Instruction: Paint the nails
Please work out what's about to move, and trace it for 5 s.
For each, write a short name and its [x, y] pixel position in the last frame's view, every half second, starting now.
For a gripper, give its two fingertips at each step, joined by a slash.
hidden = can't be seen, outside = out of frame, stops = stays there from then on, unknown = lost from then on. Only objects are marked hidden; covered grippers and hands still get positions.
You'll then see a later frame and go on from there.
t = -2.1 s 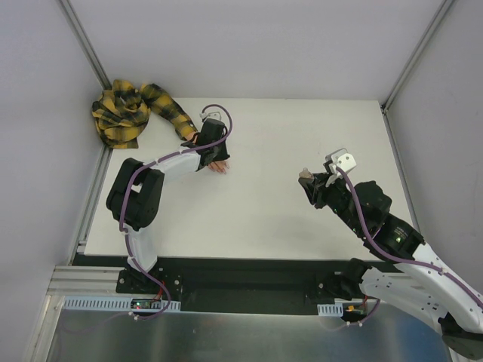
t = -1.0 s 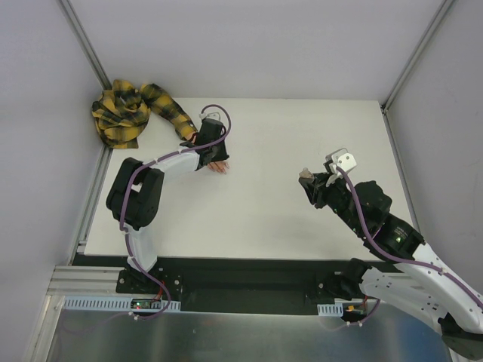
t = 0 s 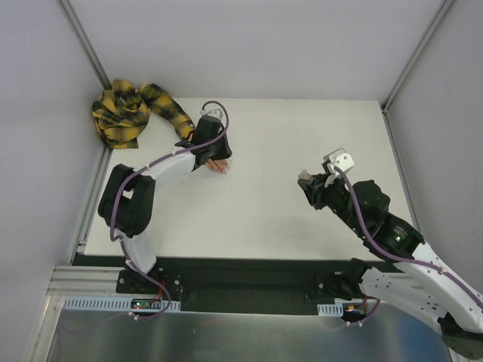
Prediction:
beige nail polish bottle: [305, 176] [292, 196] [280, 212] [276, 215] [275, 213] [275, 213] [275, 212] [274, 211] [273, 207] stops
white nail polish brush cap: [229, 159] [246, 166] [259, 196] [263, 200] [266, 201] [266, 200] [267, 200] [268, 200] [269, 200] [267, 198] [267, 196]
robot's left gripper: [228, 153]/[231, 153] [246, 158]/[248, 159] [257, 187]/[259, 188] [263, 188]/[264, 190] [267, 192]/[268, 194] [267, 191]/[269, 193] [268, 191]/[269, 193] [270, 193]/[271, 195] [270, 194]/[271, 196] [269, 190]/[270, 193] [270, 211]/[268, 216]
robot's right gripper: [300, 180]/[305, 177] [288, 201]/[292, 197] [276, 219]/[277, 214] [271, 223]/[272, 217] [272, 219]/[274, 213] [272, 218]/[274, 212] [271, 218]/[273, 212] [271, 216]/[273, 210] [270, 213]/[272, 207] [265, 204]/[268, 199] [262, 224]/[261, 217]

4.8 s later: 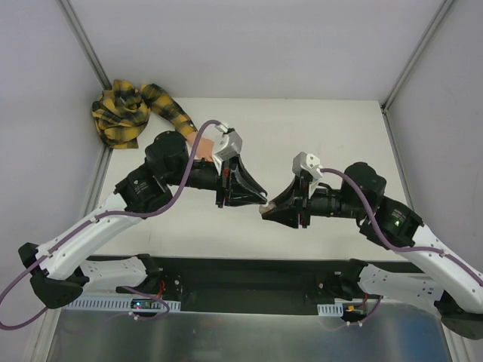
beige nail polish bottle: [267, 208] [275, 201] [282, 189] [289, 157] [292, 152] [293, 165] [292, 194] [290, 188] [287, 178] [285, 168] [285, 217]
white nail polish brush cap: [264, 198] [272, 191] [280, 180] [287, 146] [291, 140] [290, 153] [289, 183] [286, 180] [285, 169] [284, 158] [281, 206]
robot's left gripper: [269, 199]/[269, 203] [273, 213]/[271, 218] [268, 177]/[272, 203] [264, 130]/[283, 146] [271, 129]/[291, 142] [291, 141]/[296, 145] [293, 193]/[292, 196] [281, 163]/[289, 187] [276, 143]/[286, 157] [286, 150]/[290, 154] [290, 204]/[288, 207]
robot's right gripper: [263, 212]/[264, 206] [264, 227]/[262, 220] [274, 196]/[275, 188] [283, 157]/[288, 152] [286, 152]/[291, 148] [285, 154]/[291, 150] [282, 205]/[284, 197] [282, 193]/[285, 186] [280, 170]/[284, 165] [278, 172]/[282, 166] [281, 223]/[280, 215]

